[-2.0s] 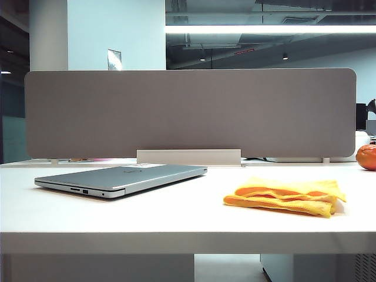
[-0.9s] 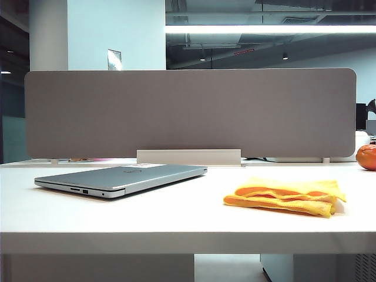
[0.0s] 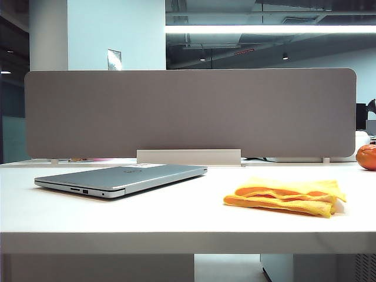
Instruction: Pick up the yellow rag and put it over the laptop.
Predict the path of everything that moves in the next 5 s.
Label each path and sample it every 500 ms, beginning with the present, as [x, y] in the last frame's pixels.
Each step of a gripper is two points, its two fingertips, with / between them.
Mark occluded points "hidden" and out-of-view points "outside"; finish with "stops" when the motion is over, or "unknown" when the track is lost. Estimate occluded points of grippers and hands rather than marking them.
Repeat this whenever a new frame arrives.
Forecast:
yellow rag: [288, 197] [288, 197] [288, 197] [288, 197] [288, 197] [288, 197] [288, 197] [288, 197] [293, 195] [277, 183] [216, 142]
robot's right gripper: outside outside outside outside outside [303, 95]/[329, 106] [257, 132]/[291, 141] [241, 190]/[278, 188] [259, 209]/[294, 198] [272, 196]/[273, 195] [217, 126]/[219, 126]

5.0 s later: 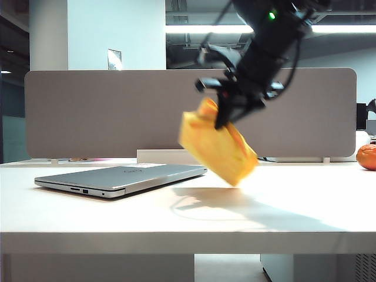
yellow rag: [218, 143] [176, 125] [155, 128] [145, 148] [140, 163] [134, 169] stops
robot's right gripper: [221, 133]/[223, 132] [182, 104]/[183, 103] [163, 110]/[165, 110] [144, 149]/[151, 149] [99, 132]/[129, 141] [98, 103]/[129, 111] [137, 111]/[150, 113] [188, 89]/[189, 89] [264, 57]/[265, 57] [309, 32]/[311, 32] [364, 20]/[366, 20]

